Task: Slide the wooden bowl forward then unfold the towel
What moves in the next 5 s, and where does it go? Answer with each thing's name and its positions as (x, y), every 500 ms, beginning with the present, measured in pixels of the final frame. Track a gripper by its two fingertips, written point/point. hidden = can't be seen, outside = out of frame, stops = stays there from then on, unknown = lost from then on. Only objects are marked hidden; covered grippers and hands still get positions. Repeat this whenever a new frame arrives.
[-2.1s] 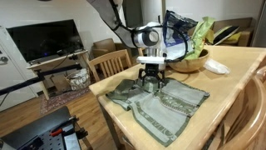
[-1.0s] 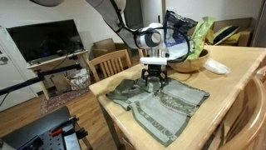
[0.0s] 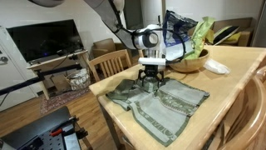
gripper: (157, 88)/(143, 86) (156, 85)/(142, 84) (154, 84)/(140, 83) (151, 86)/(143, 85) (148, 86)/(147, 86) (146, 80)/(145, 80) (142, 77)/(142, 77) (142, 77)/(142, 77) (138, 76)/(138, 76) (132, 74)/(132, 74) (131, 72)/(131, 72)

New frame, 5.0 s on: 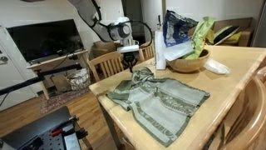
gripper: (131, 72)/(131, 72) (129, 70)/(129, 70) (129, 70)/(129, 70) (129, 70)/(129, 70) (126, 69)/(126, 69) (127, 68)/(127, 68) (128, 68)/(127, 68) (124, 69)/(124, 69) (123, 69)/(123, 69) (127, 67)/(127, 67) (129, 66)/(129, 66)

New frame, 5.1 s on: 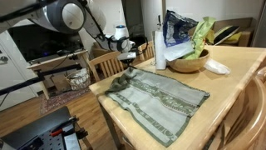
gripper: (129, 66)/(129, 66) (129, 67)/(128, 67) (128, 67)/(128, 67) (132, 67)/(128, 68) (134, 63)/(125, 65) (138, 59)/(129, 61) (138, 56)/(128, 58) (138, 55)/(128, 58) (140, 65)/(129, 67) (138, 75)/(126, 76) (132, 80)/(119, 80)

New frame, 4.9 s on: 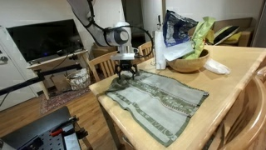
gripper: (133, 79)/(121, 79) (128, 83)/(116, 82) (128, 84)/(116, 83) (129, 83)/(117, 83) (127, 84)/(120, 84) (124, 80)/(124, 80) (122, 77)/(121, 78) (115, 77)/(115, 77) (111, 77)/(110, 77) (107, 75)/(107, 75) (106, 74)/(105, 74)

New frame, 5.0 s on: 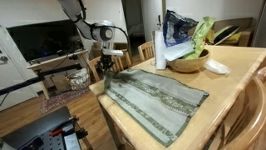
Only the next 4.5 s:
gripper: (106, 74)/(105, 74) (110, 74)/(102, 74) (116, 71)/(106, 72) (121, 75)/(112, 75) (119, 78)/(116, 78) (118, 75)/(117, 75) (120, 74)/(113, 75) (122, 75)/(112, 75) (123, 76)/(112, 76) (118, 78)/(107, 78)

